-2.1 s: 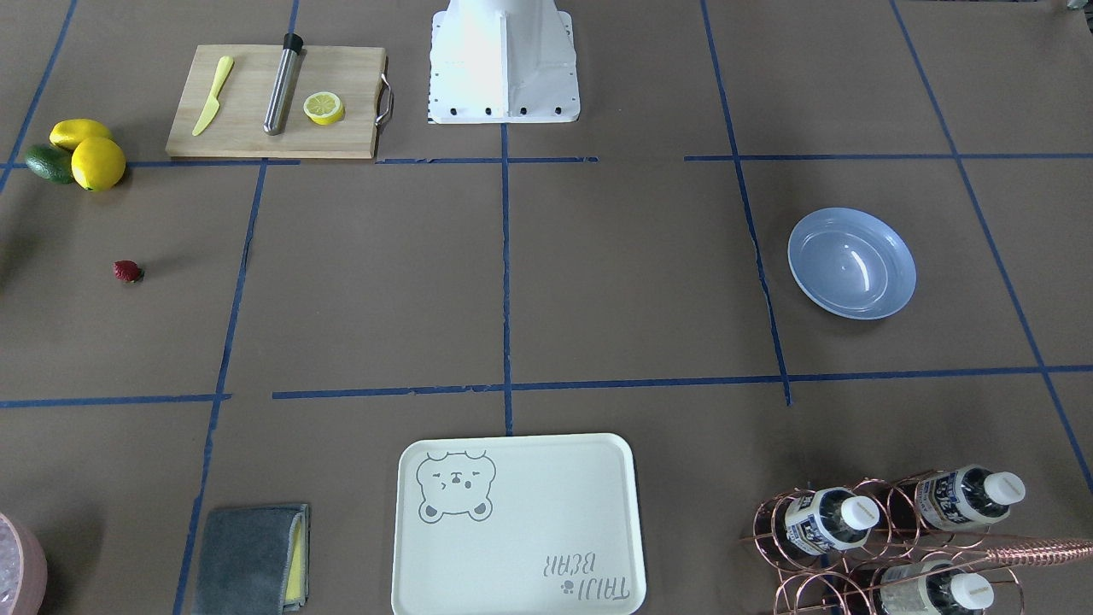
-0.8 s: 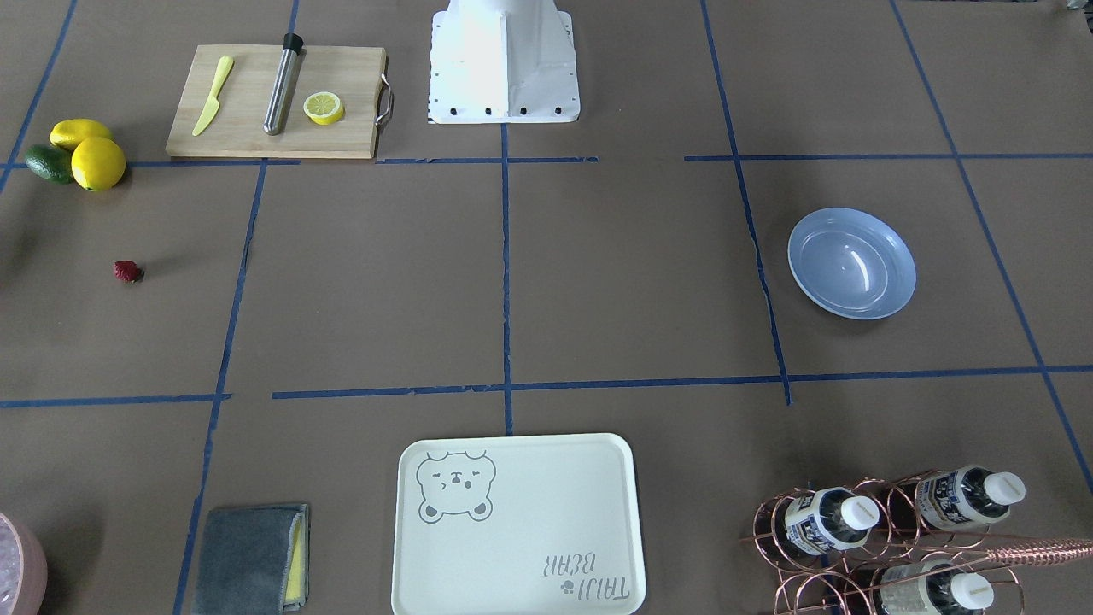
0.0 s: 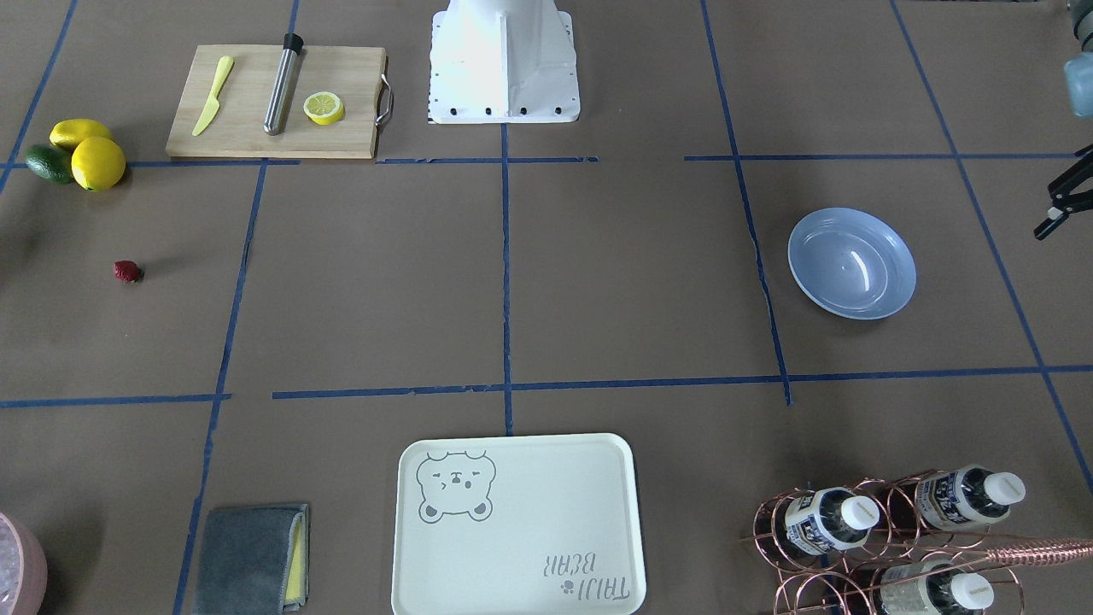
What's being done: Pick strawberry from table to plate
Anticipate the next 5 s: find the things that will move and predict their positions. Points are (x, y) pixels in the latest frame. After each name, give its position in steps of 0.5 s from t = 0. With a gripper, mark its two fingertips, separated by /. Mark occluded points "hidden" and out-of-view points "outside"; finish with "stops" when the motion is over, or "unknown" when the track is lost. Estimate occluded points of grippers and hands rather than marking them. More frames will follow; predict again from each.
light blue plate: (850, 263) (850, 263) (850, 263) (841, 261) (820, 255) (799, 250) (654, 261) (594, 264) (554, 265) (514, 266) (504, 266)
robot's left gripper: outside/(1050, 244) (1021, 285)/(970, 266) (933, 288)/(902, 280) (926, 282)/(901, 275) (905, 278)/(904, 278) (851, 269)/(849, 268) (728, 285)/(726, 284) (585, 285)/(583, 284) (567, 283)/(565, 282) (592, 282)/(556, 267) (800, 297)/(732, 265)

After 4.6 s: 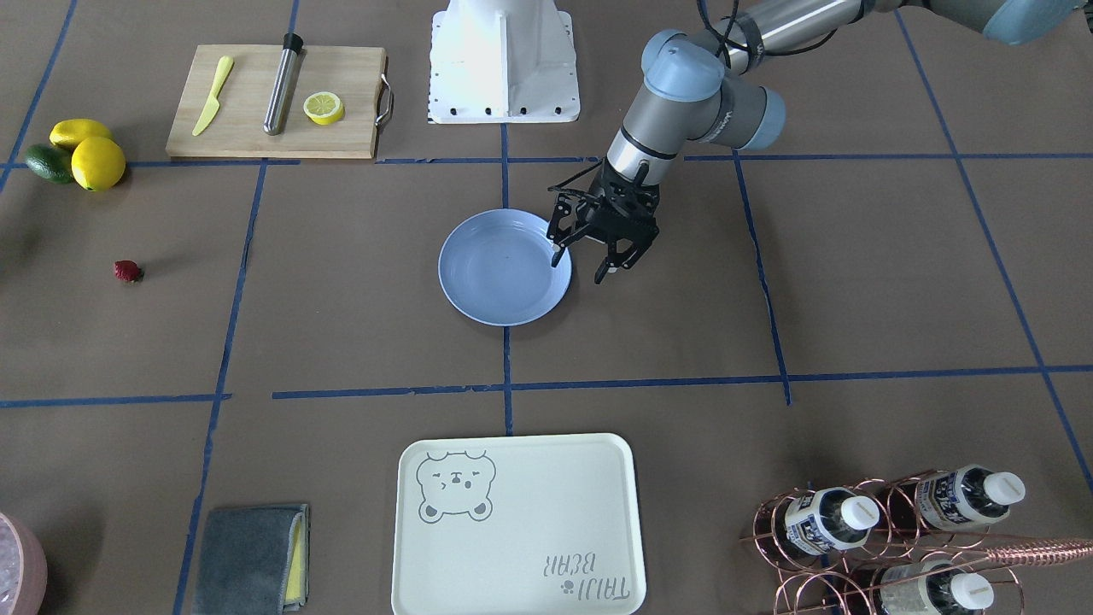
red strawberry: (126, 270) (126, 270) (126, 270) (126, 270) (126, 270) (131, 268) (136, 264) (142, 261) (261, 258) (383, 255) (452, 258)
robot's left gripper: (620, 282)/(569, 261) (903, 307)/(829, 273) outside outside outside stops
robot's right gripper: outside outside (7, 250)/outside (98, 244)/(27, 268) (136, 246)/(71, 263) (150, 268)/(88, 283) (151, 270)/(105, 282) (159, 263)/(138, 270) (272, 270)/(251, 277) (436, 259)/(414, 264) (509, 265)/(489, 268)

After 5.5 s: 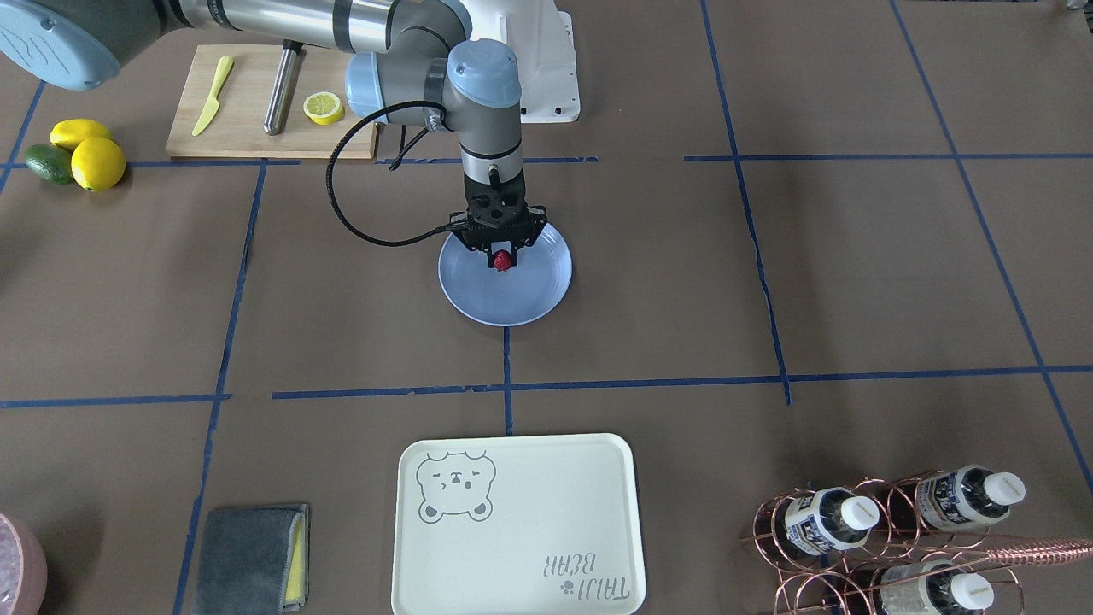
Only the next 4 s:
robot's right gripper: (515, 266)/(495, 268) (514, 271)/(493, 272) (535, 264)/(477, 270) (472, 287)/(407, 300) (218, 314)/(140, 340) outside outside outside outside

